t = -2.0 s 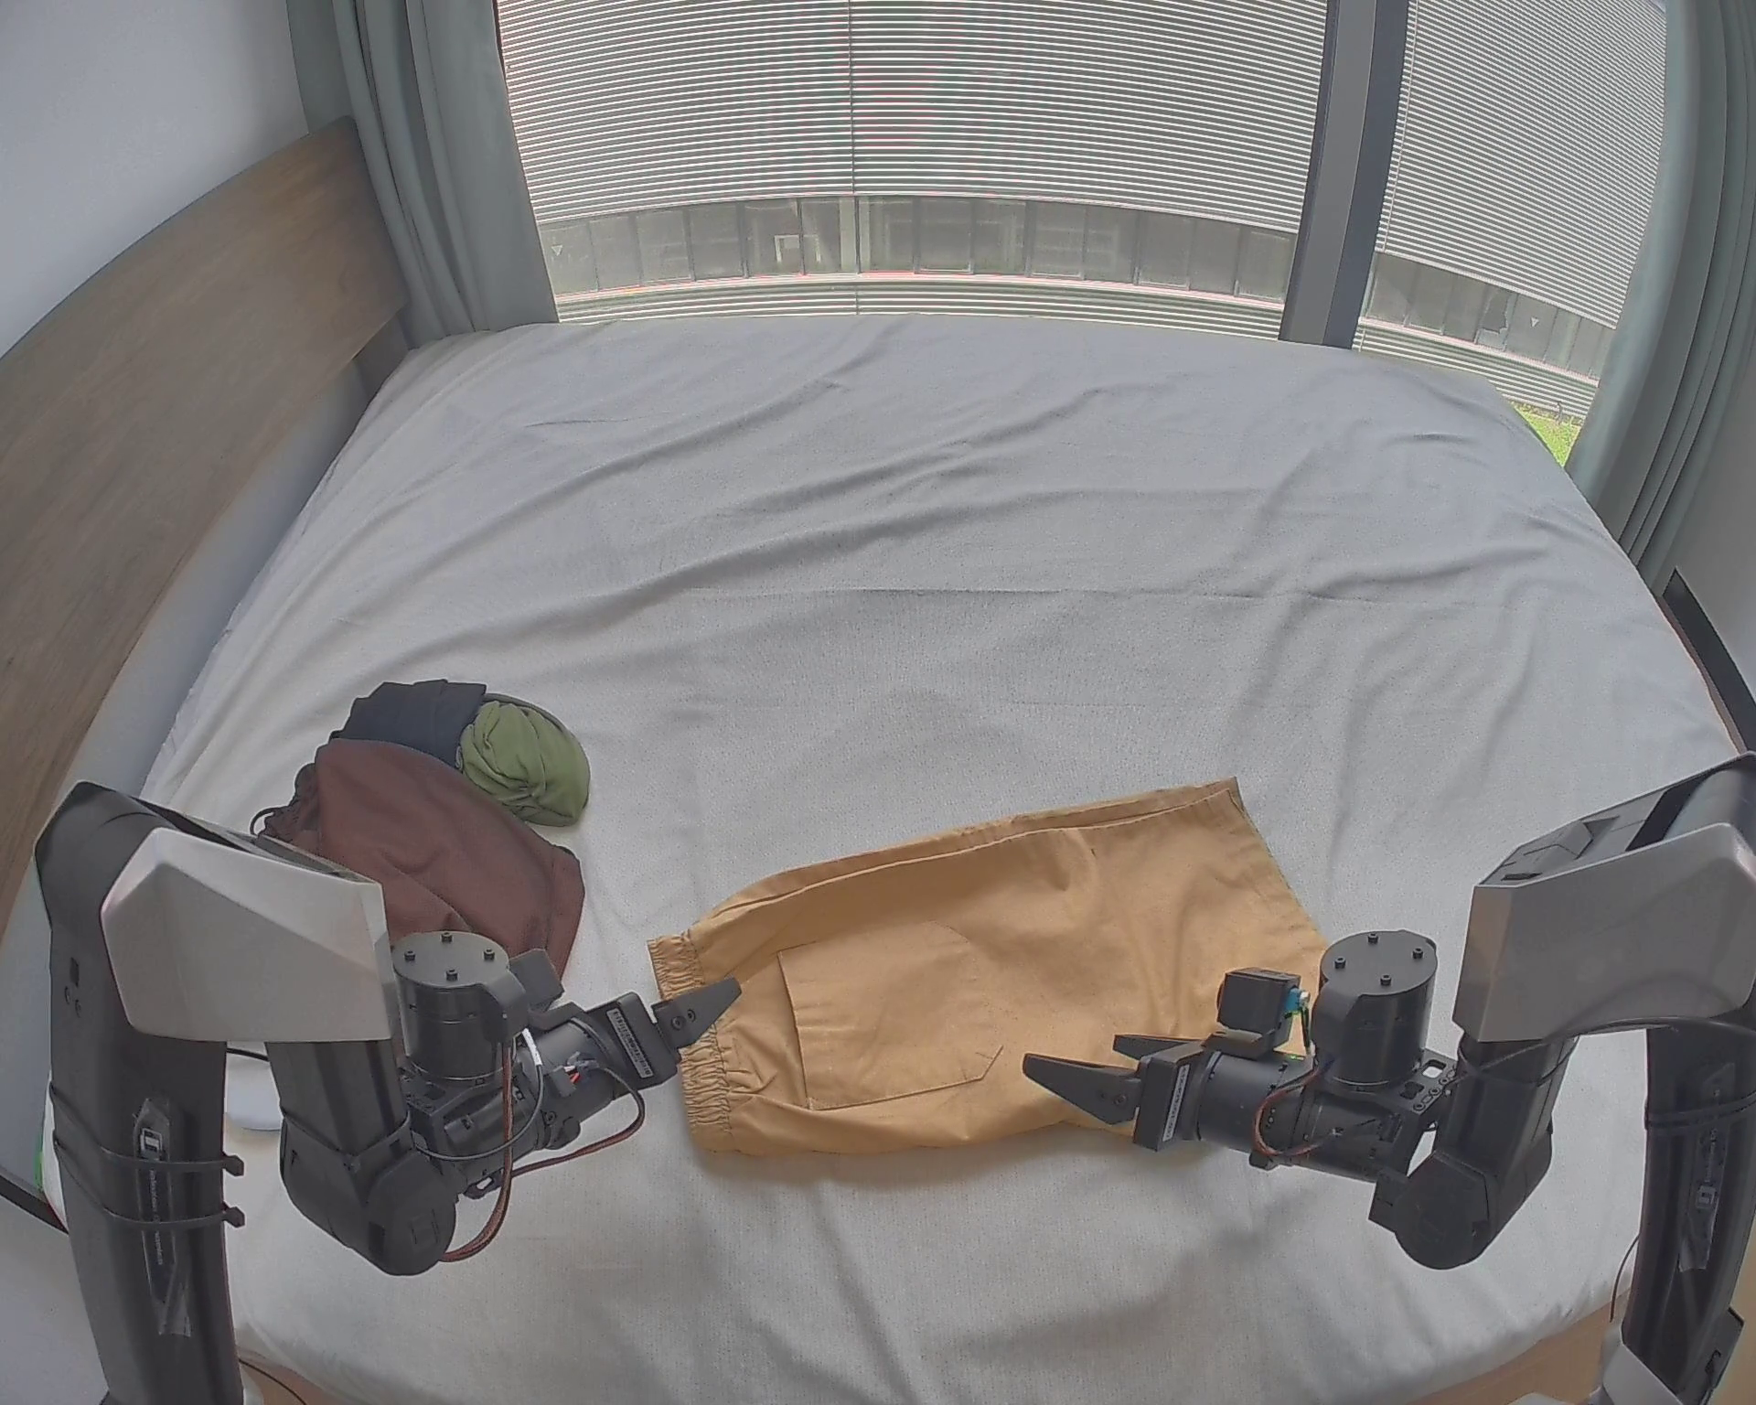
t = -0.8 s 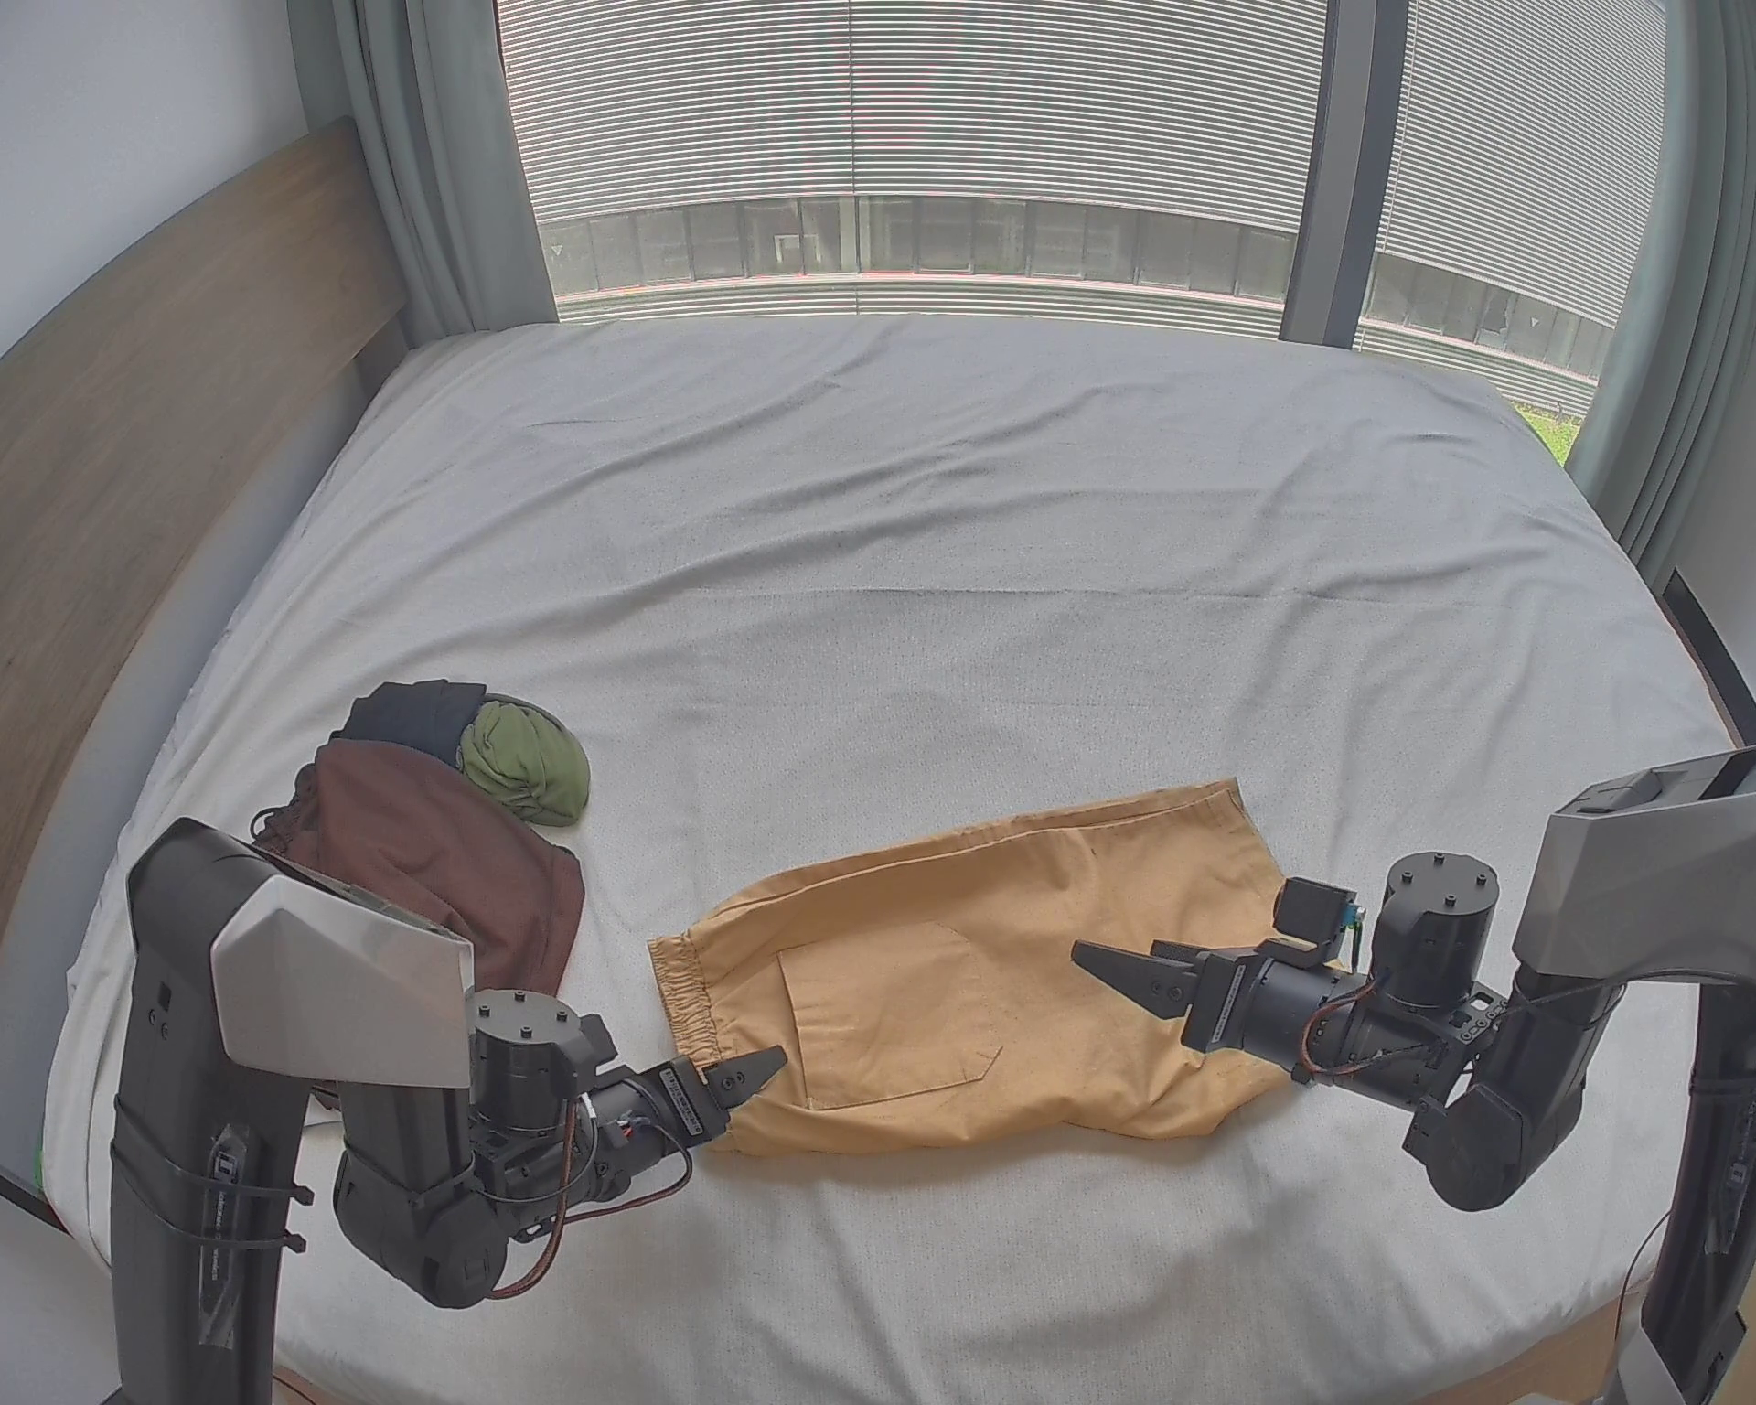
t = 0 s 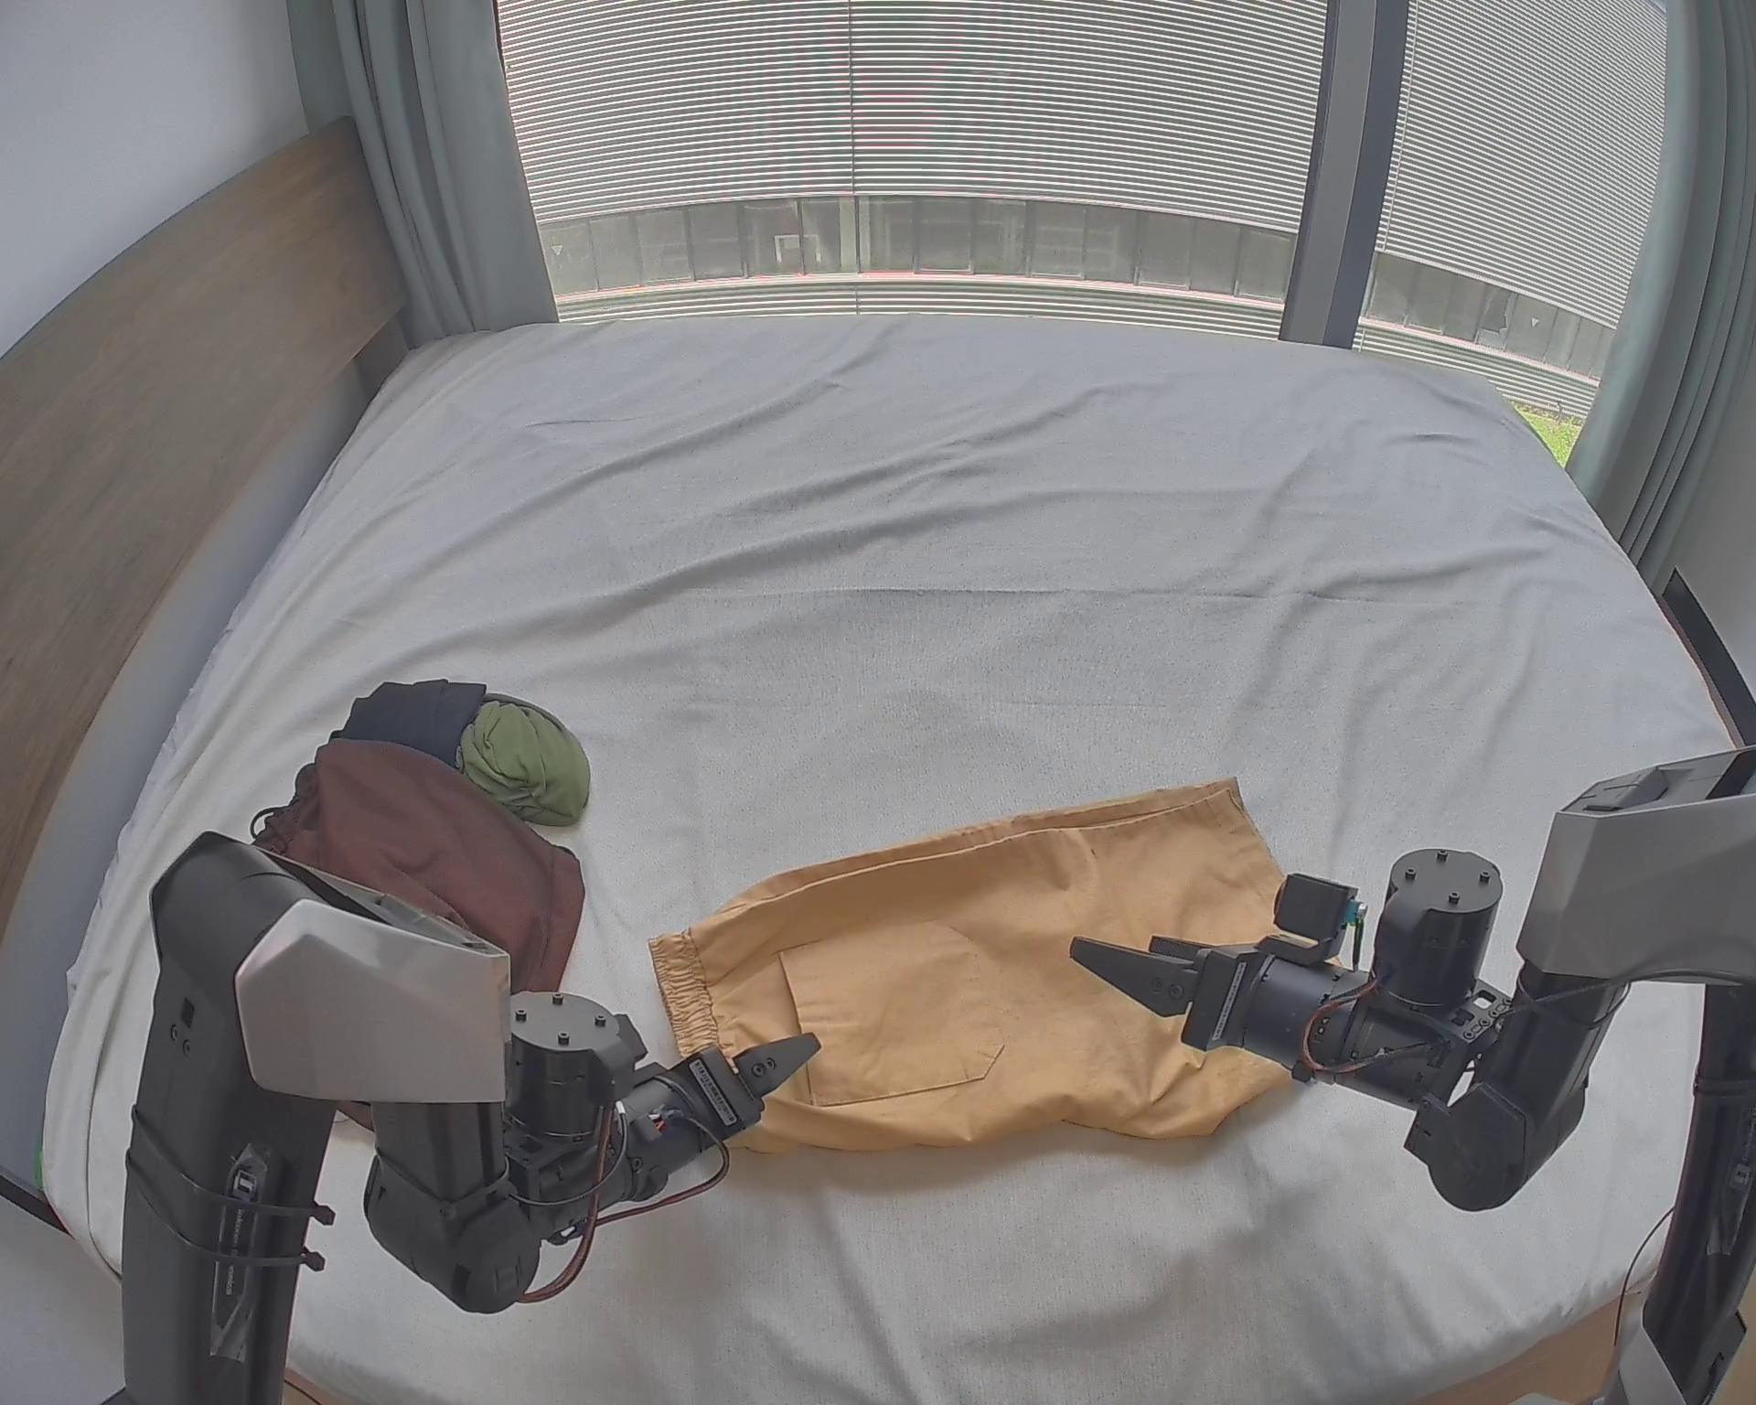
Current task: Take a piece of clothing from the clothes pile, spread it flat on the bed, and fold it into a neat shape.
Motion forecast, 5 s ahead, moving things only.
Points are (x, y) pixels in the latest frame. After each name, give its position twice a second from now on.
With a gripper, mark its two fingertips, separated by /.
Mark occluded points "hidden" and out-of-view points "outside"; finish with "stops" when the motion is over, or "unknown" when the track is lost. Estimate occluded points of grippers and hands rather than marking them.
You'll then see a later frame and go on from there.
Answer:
tan shorts: (1004, 985) (1004, 985) (1005, 984) (999, 983) (966, 988) (917, 998) (876, 1002) (906, 996) (959, 993) (991, 992) (1011, 990)
robot's left gripper: (725, 1090)/(812, 1041) (742, 1061)/(819, 999) (733, 1049)/(797, 995) (751, 1034)/(761, 1027) (688, 1029)/(698, 1023) (635, 1015)/(645, 1008) (565, 1010)/(574, 1004) (653, 987)/(663, 982) (778, 961)/(788, 957) (880, 947)/(892, 943) (968, 929)/(979, 925)
robot's right gripper: (1080, 938)/(1158, 936) (1080, 939)/(1157, 937) (1081, 941)/(1158, 939) (1083, 940)/(1160, 938) (1091, 933)/(1168, 932) (1091, 933)/(1168, 932) (1091, 932)/(1168, 932) (1107, 918)/(1182, 921) (1137, 886)/(1210, 894) (1167, 852)/(1236, 865) (1185, 834)/(1252, 848)

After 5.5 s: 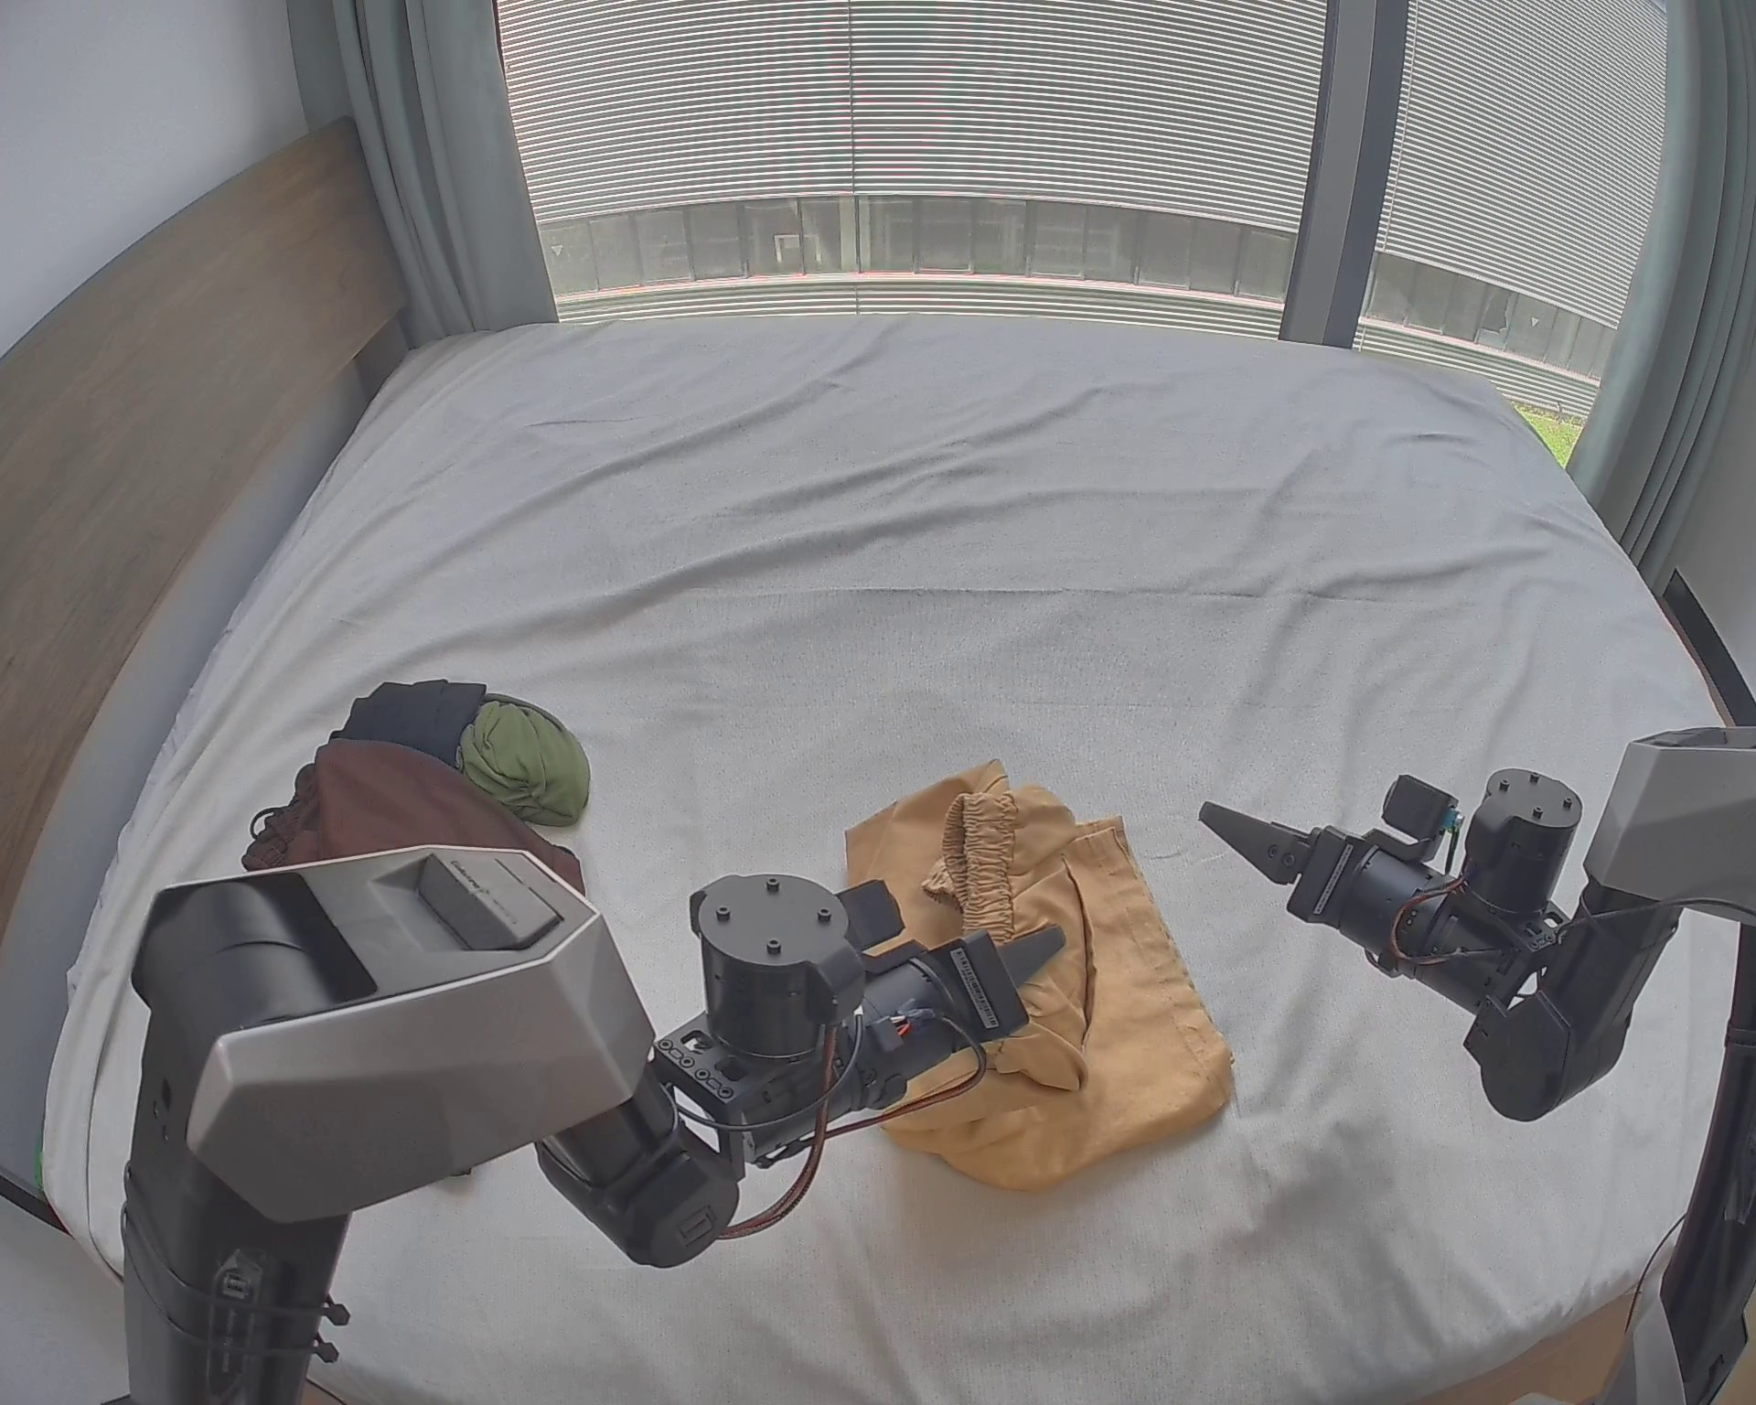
robot's left gripper: (1042, 935)/(1054, 931) (1063, 952)/(1075, 948) (1013, 962)/(1116, 926) (917, 958)/(1024, 932) (764, 969)/(869, 949) (667, 971)/(770, 954) (671, 988)/(773, 972) (671, 1011)/(774, 996) (671, 1018)/(774, 1003) stops
robot's right gripper: (1210, 805)/(1275, 824) (1225, 790)/(1289, 810) (1225, 790)/(1289, 811) (1212, 810)/(1277, 829) (1150, 894)/(1220, 906) (1131, 934)/(1191, 941) (1183, 914)/(1188, 915) (1197, 912)/(1202, 913) (1181, 904)/(1254, 917) (1179, 978)/(1255, 984) (1145, 1032)/(1224, 1035)

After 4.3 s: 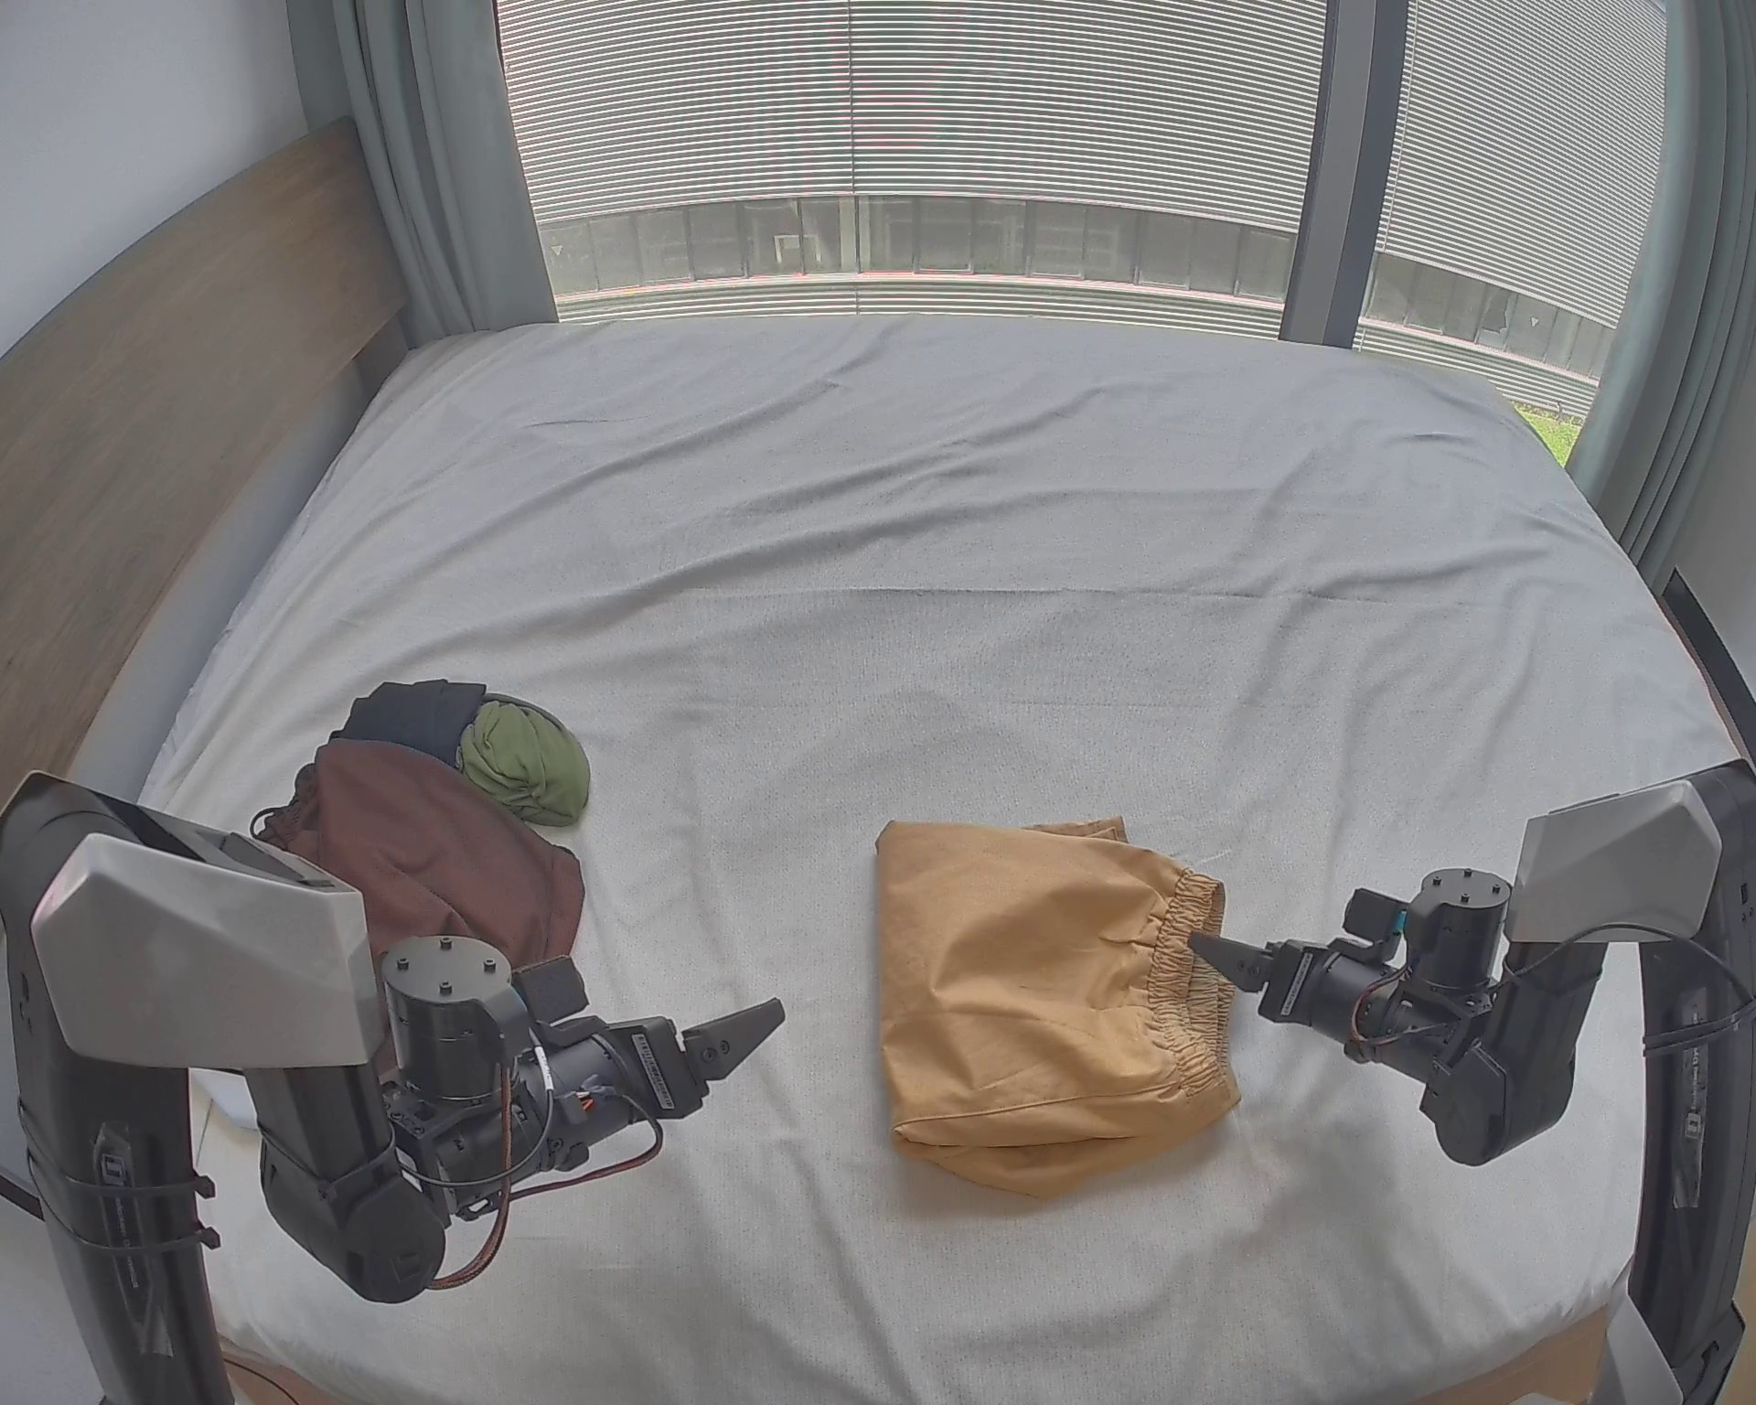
tan shorts: (1048, 1002) (1048, 1002) (1047, 1002) (1044, 1002) (1039, 1003) (1035, 993) (1037, 963) (1035, 889) (1014, 793) (976, 718) (948, 681)
robot's right gripper: (1195, 930)/(1270, 941) (1157, 1019)/(1235, 1022) (1125, 1037)/(1195, 1055) (1108, 1019)/(1172, 1047) (1122, 1026)/(1155, 1040) (1132, 1018)/(1143, 1023) (1118, 950)/(1128, 954) (1102, 837)/(1111, 841) (1075, 712)/(1083, 719) (1026, 629)/(1035, 638) (1002, 608)/(1011, 617)

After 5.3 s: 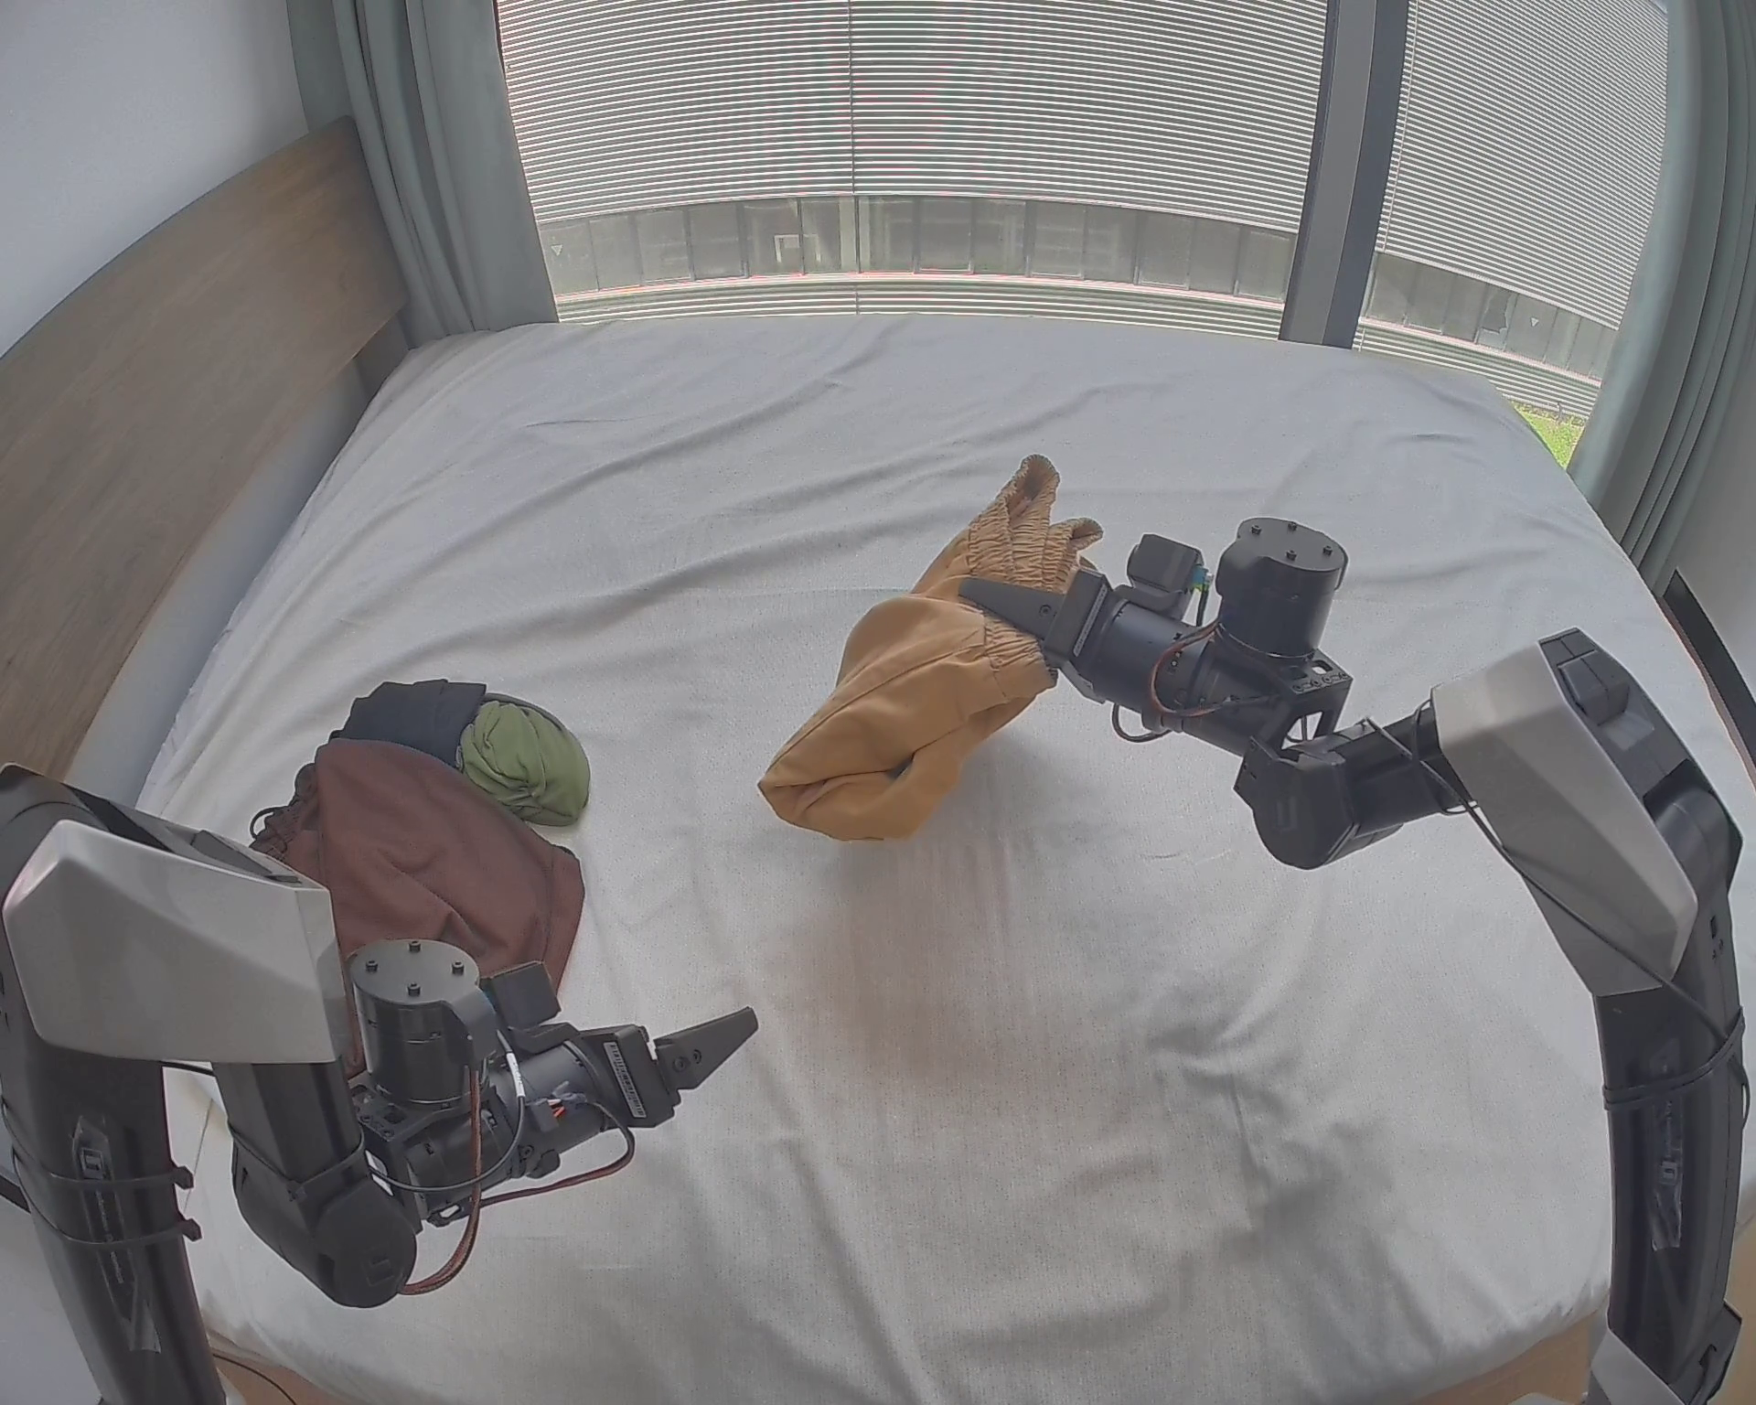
tan shorts: (925, 661) (927, 785) (942, 792) (957, 799) (969, 804) stops
robot's left gripper: (644, 1029)/(748, 1017) (641, 1031)/(744, 1019) (643, 1035)/(747, 1022) (644, 1032)/(747, 1019) (643, 1027)/(746, 1013) (641, 1025)/(743, 1011) (636, 1024)/(738, 1009) (635, 1017)/(738, 1003) (629, 894)/(734, 881) (506, 859)/(582, 909) (344, 996)/(393, 1108)
robot's right gripper: (968, 582)/(978, 592) (990, 735)/(1001, 740) (1057, 804)/(1068, 809) (1062, 761)/(1114, 785) (1122, 628)/(1175, 661) (1006, 676)/(1069, 702) (1007, 784)/(1076, 800) (1013, 788)/(1083, 805) (1095, 642)/(1170, 668) (1430, 657)/(1482, 665) (1649, 846)/(1664, 798)

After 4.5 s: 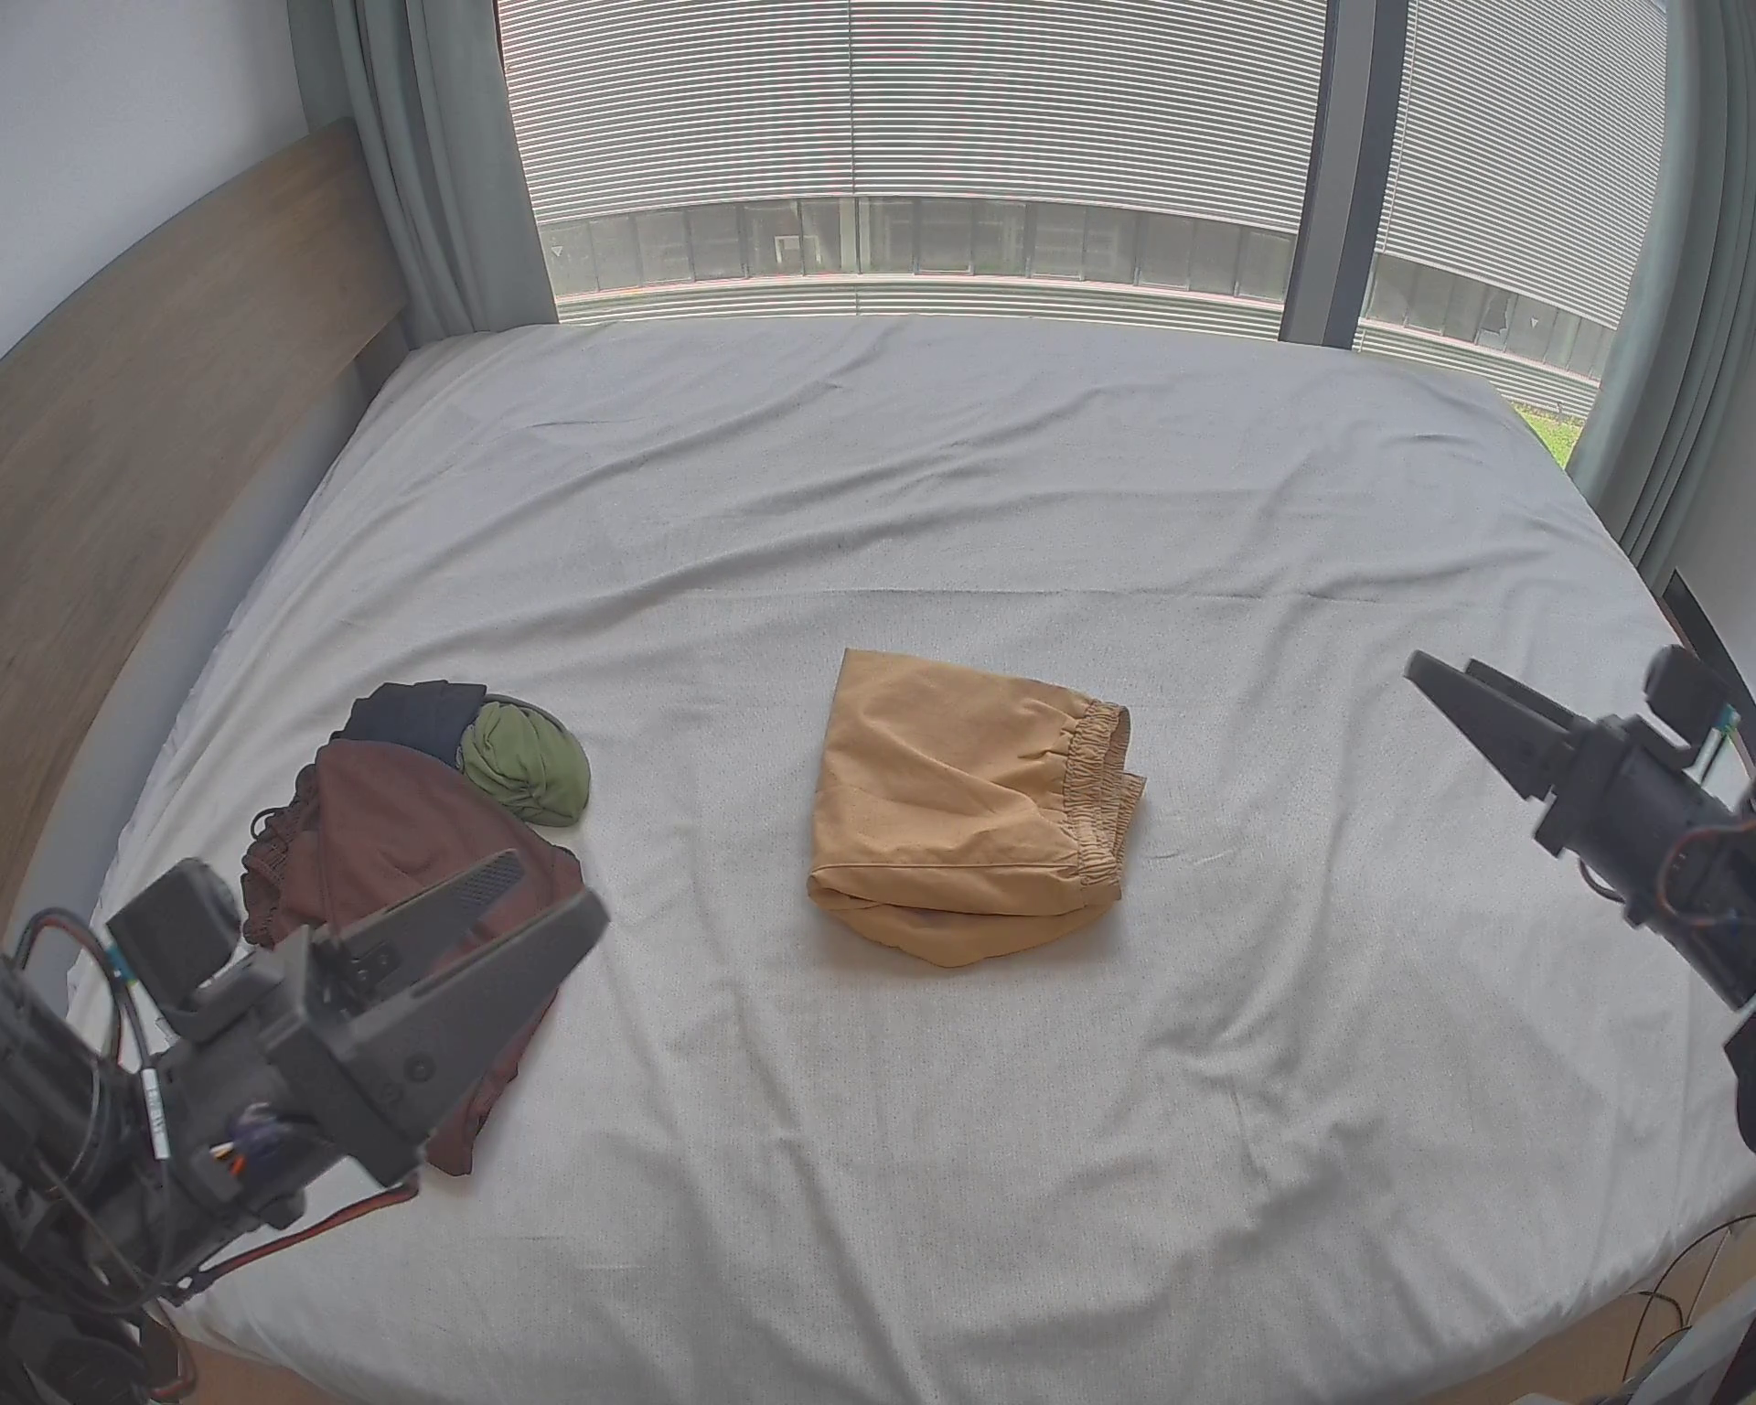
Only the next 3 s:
robot's left gripper: (506, 859)/(582, 909) (344, 996)/(393, 1108) (226, 1100)/(296, 1224) (194, 1212)/(283, 1329) (147, 1190)/(256, 1302) (85, 1165)/(201, 1234) (76, 1175)/(200, 1244)
robot's right gripper: (1430, 657)/(1482, 665) (1649, 846)/(1664, 798) (1724, 1119)/(1738, 1008) (1749, 1104)/outside (1733, 1083)/outside (1689, 1137)/outside (1661, 1166)/(1753, 1104)

